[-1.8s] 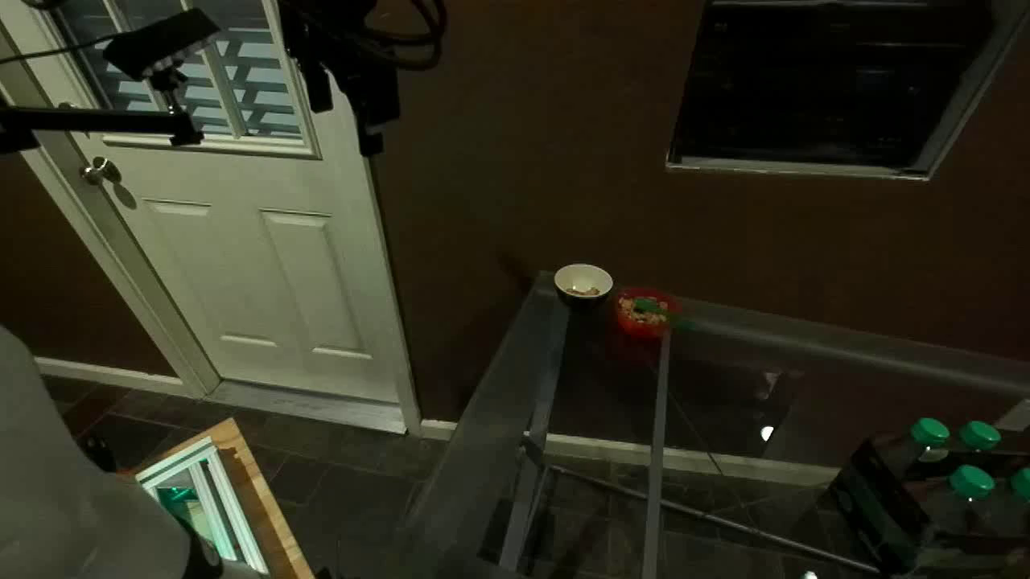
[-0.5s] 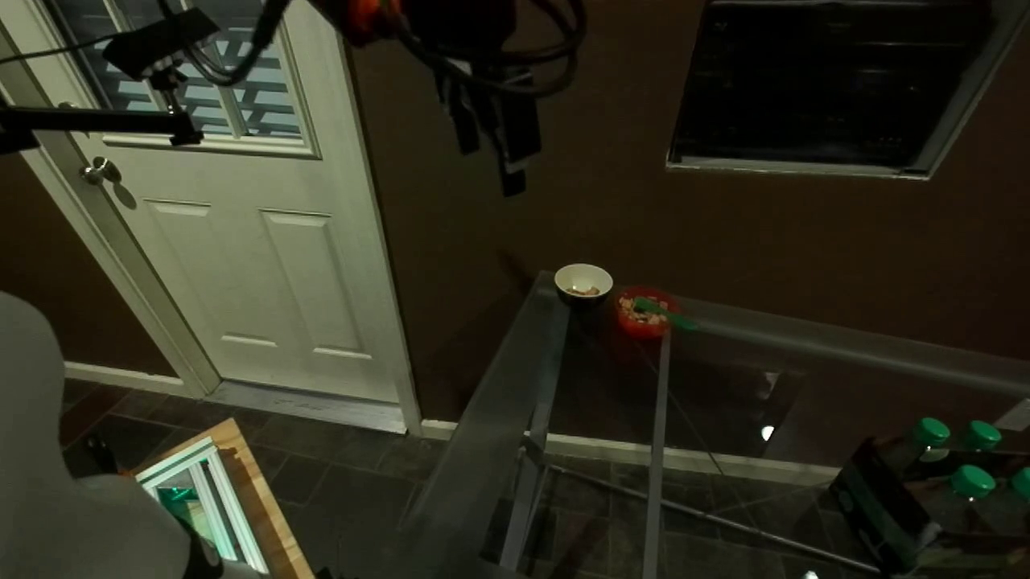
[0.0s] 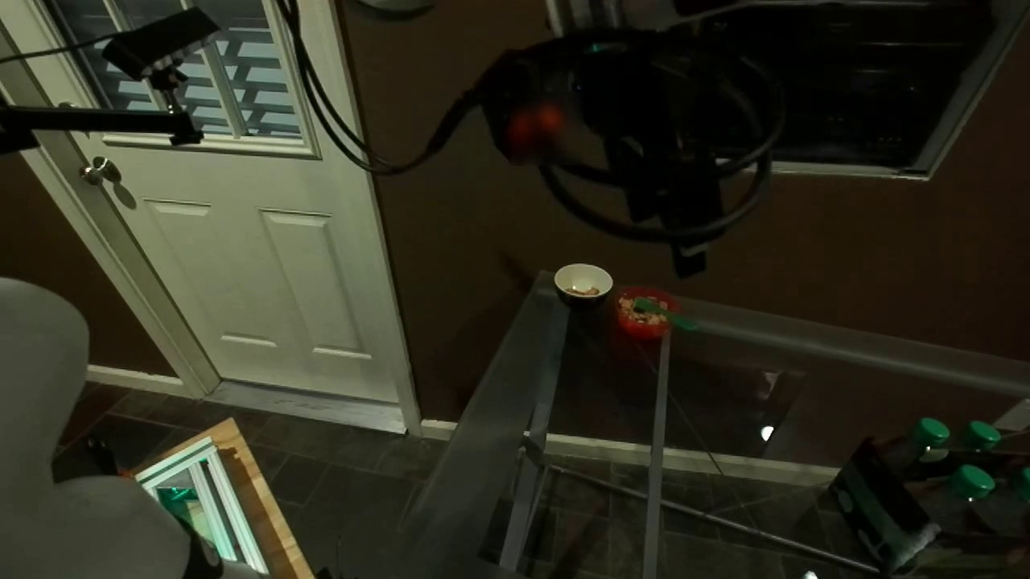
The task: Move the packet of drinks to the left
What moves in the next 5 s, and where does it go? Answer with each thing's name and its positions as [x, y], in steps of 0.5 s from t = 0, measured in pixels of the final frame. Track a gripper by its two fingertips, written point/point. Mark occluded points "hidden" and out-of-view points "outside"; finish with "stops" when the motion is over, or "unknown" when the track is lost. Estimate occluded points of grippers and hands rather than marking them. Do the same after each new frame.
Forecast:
gripper: [692, 270]/[649, 221] [779, 302]/[730, 244] [779, 302]/[731, 243] [824, 338]/[793, 272] [929, 411]/[907, 335] outside/[991, 395] [1028, 481]/[978, 398] outside/[989, 414] [1027, 482]/[984, 420] [1004, 474]/[984, 446] [992, 474]/[975, 451]

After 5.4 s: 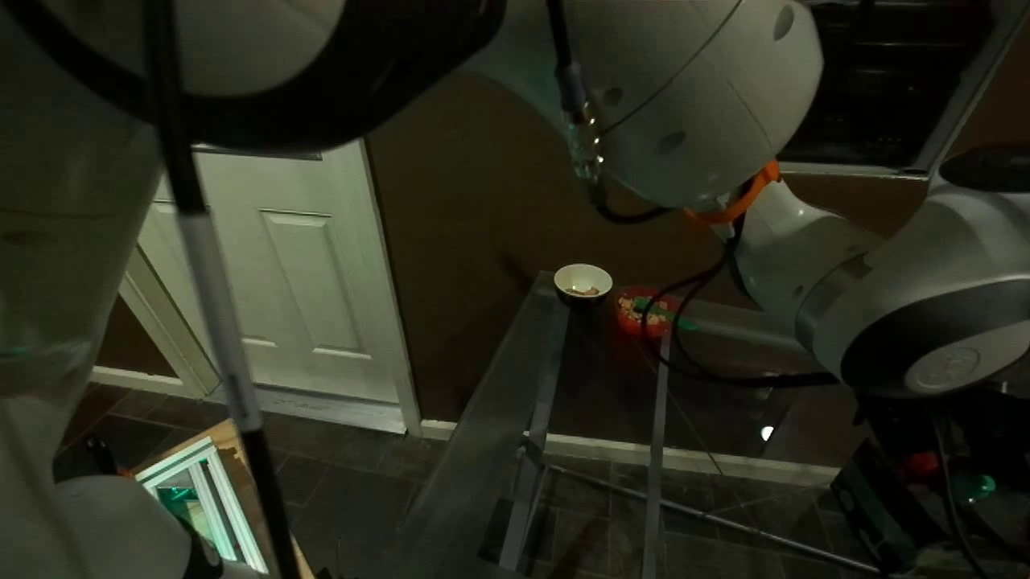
pack of green-capped bottles: [945, 511] [928, 531] [922, 532] stops
gripper: [987, 472]/[986, 469] [975, 476]/[973, 472] [946, 396]/[944, 393] [941, 421]/[929, 406] [966, 483]/[931, 426] [972, 492]/[929, 418] [961, 519]/[920, 443] [965, 525]/[926, 457] [953, 526]/[937, 496] [940, 510]/[939, 508] [937, 507]/[936, 505]

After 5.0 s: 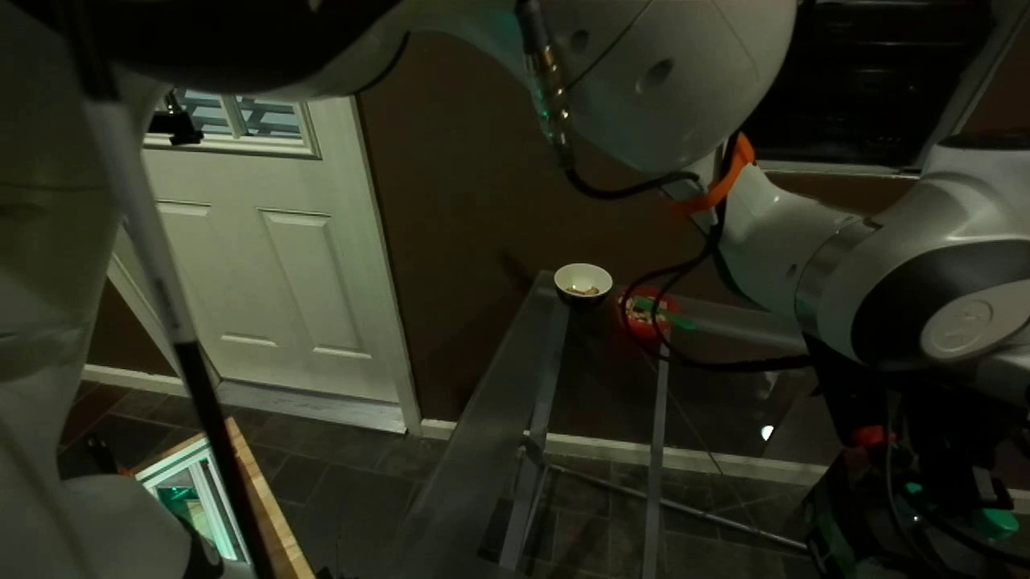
pack of green-capped bottles: [919, 531] [892, 511] [835, 472] [772, 439] [726, 415] [694, 397] [659, 381] [630, 371] [621, 372] stops
gripper: [937, 507]/[936, 505] [915, 482]/[914, 480] [864, 444]/[863, 442] [791, 408]/[790, 406] [746, 380]/[745, 379] [713, 361]/[712, 360] [674, 345]/[673, 344] [644, 334]/[642, 334] [636, 338]/[634, 337] [648, 339]/[628, 331] [677, 327]/[626, 297]

